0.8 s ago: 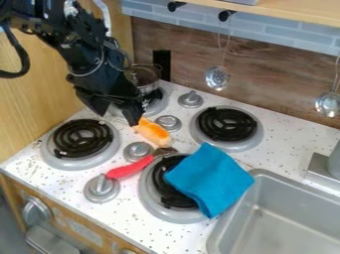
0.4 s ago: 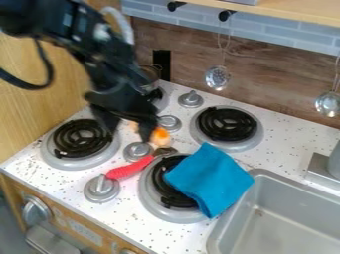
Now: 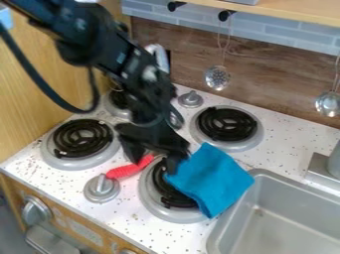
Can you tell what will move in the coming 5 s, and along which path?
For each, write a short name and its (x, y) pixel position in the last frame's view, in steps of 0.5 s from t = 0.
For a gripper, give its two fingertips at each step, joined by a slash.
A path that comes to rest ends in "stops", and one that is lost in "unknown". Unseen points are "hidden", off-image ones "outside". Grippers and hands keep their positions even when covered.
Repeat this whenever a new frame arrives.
black robot gripper: (136, 163)/(172, 174) (160, 171)/(195, 185) (174, 178)/(208, 192) (176, 184)/(203, 196) (180, 186)/(194, 192) (193, 180)/(199, 183) (204, 171)/(211, 173) (200, 162)/(219, 168) (200, 153)/(234, 164) (198, 167)/(229, 183) (196, 177)/(224, 195)

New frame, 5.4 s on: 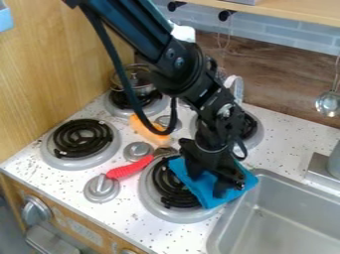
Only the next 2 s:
blue cloth: (214, 174) (218, 174) (236, 161) (251, 151) (251, 153)
black robot gripper: (194, 179)/(217, 197) (206, 183)/(216, 192) (228, 173)/(235, 179) (244, 164)/(251, 169) (242, 167)/(249, 172)

